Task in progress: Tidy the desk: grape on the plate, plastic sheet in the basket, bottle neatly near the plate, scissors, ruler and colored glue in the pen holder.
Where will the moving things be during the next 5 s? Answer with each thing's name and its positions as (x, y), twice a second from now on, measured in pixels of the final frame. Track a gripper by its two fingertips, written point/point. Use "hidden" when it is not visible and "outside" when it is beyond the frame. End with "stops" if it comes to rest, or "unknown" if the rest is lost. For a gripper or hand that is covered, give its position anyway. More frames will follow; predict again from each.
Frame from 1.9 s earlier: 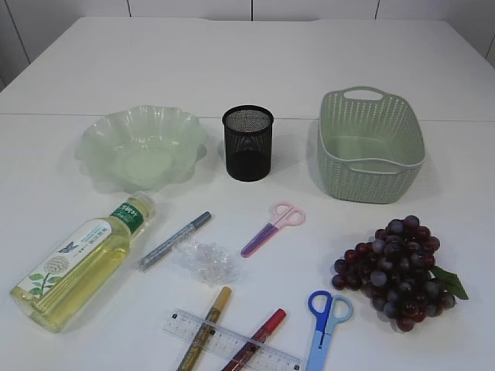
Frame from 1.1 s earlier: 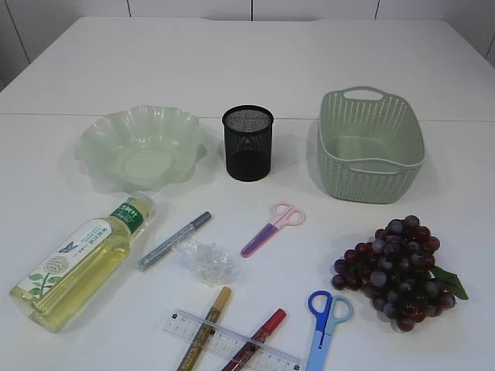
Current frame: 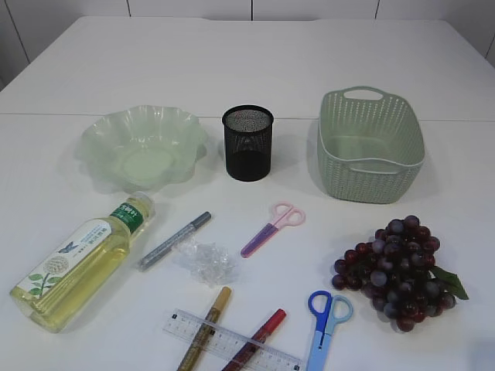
robot's right gripper: outside outside outside (444, 216)/(493, 234) (413, 227)/(460, 237) (401, 257)/(448, 258) (401, 275)/(448, 272) (390, 272)/(442, 269) (394, 281)/(443, 274) (382, 276)/(428, 270) (371, 277)/(413, 274)

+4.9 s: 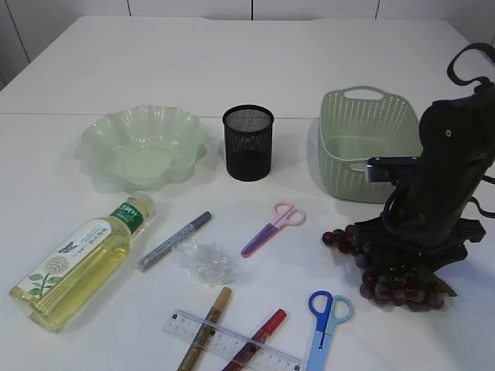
bunch of dark purple grapes: (393, 262) (392, 260) (396, 248) (400, 237) (406, 220) (402, 208) (380, 194) (353, 186) (319, 165) (288, 116) (266, 75)
robot's left gripper: outside outside outside outside outside outside outside outside (65, 192)/(84, 218) (127, 158)/(144, 183) (202, 163)/(222, 198)
robot's right gripper: (371, 277)/(415, 274) (383, 277)/(401, 276) (391, 278)/(406, 276) (395, 247)/(410, 246) (395, 230)/(410, 229) (388, 220)/(403, 219) (359, 205)/(371, 204) (334, 206)/(344, 205) (294, 179)/(304, 185) (260, 105)/(268, 122) (245, 35)/(251, 64)

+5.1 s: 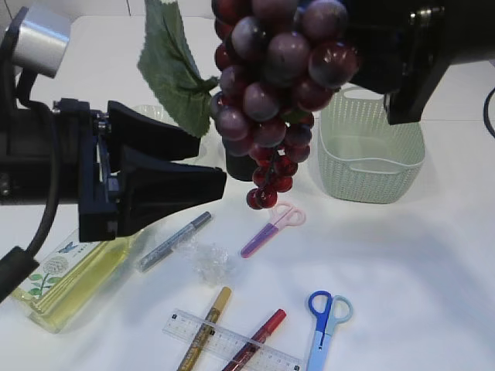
bunch of dark purple grapes: (263, 68) (259, 46) (260, 43) (260, 44) (261, 55) (261, 58) (262, 59) (262, 63) (258, 63) (250, 63) (248, 62)
robot's left gripper: (211, 155)/(231, 190) (261, 117)/(285, 150) (314, 99)/(341, 132) (327, 108)/(339, 122) (330, 112)/(335, 117) (329, 112)/(334, 117) stops
robot's right gripper: (243, 24)/(249, 54) outside/(247, 5) outside/(247, 2) outside outside/(249, 20) outside/(249, 25) outside/(250, 31) outside/(252, 45) outside/(254, 55) outside/(255, 64) outside/(257, 63)

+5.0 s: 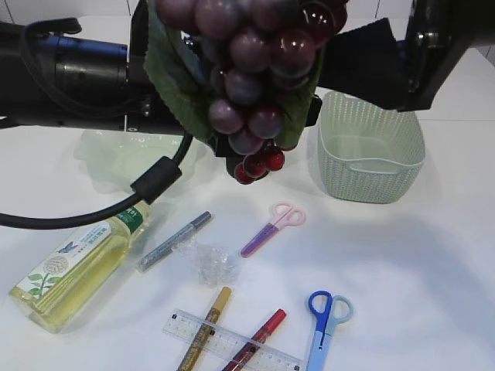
bunch of dark purple grapes: (247, 62) (274, 83) (289, 97) (291, 105) (289, 113) (287, 111) (289, 97) (275, 98) (267, 121) (263, 113) (247, 93)
robot's left gripper: (326, 112)/(330, 116) (325, 109)/(330, 113) (325, 108)/(329, 112) (324, 109)/(329, 113) (324, 110)/(328, 114) (322, 110)/(326, 113) (317, 106)/(321, 110) (300, 97)/(304, 100) (296, 95)/(300, 97) (291, 93)/(295, 95) (255, 62)/(259, 63)
robot's right gripper: outside/(258, 63) outside/(267, 92) (250, 38)/(276, 117) (254, 66)/(285, 135) (267, 111)/(298, 158) (269, 118)/(301, 162) (258, 77)/(286, 137) (268, 116)/(298, 157) (287, 162)/(318, 182) (315, 204)/(347, 206) (356, 238)/(390, 228)

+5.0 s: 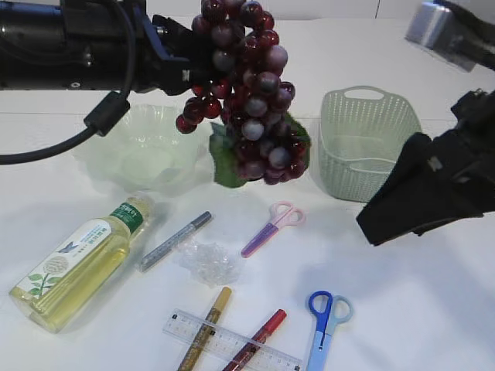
bunch of dark purple grapes: (247, 93) (224, 90) (178, 91) (150, 83) (122, 74) (112, 77) (113, 86) (125, 93) (136, 105) (139, 110) (143, 122)
robot's left gripper: (255, 62)/(259, 63) (226, 60)/(230, 61) (174, 62)/(179, 62) (109, 43)/(115, 44) (88, 37)/(94, 37) (101, 43)/(106, 43) (98, 56)/(103, 56) (119, 75)/(124, 75) (131, 93)/(135, 93) (128, 94)/(138, 94) (117, 95)/(139, 96)
robot's right gripper: (356, 238)/(390, 228) (437, 251)/(482, 234) (448, 253)/(493, 234) (456, 253)/outside (466, 251)/outside (483, 239)/outside stops

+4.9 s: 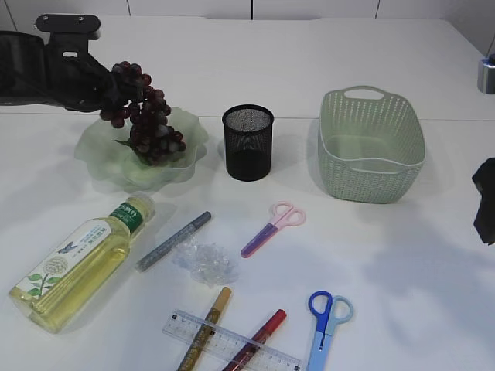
bunch of dark purple grapes: (144, 116) (139, 151) stops
robot's left gripper: (119, 95)/(141, 96) (112, 96)/(135, 96) (127, 94)/(148, 95) (154, 60)/(171, 65) (190, 124)/(203, 132) (127, 172)/(148, 176) (51, 163)/(79, 167) outside outside stops
robot's right gripper: (483, 239)/outside (483, 239)/outside (488, 238)/outside (488, 238)/outside (487, 238)/outside (472, 242)/outside (446, 247)/outside (403, 244)/(452, 239) (349, 289)/(389, 266) (272, 238)/(307, 214) (225, 235)/(256, 209)

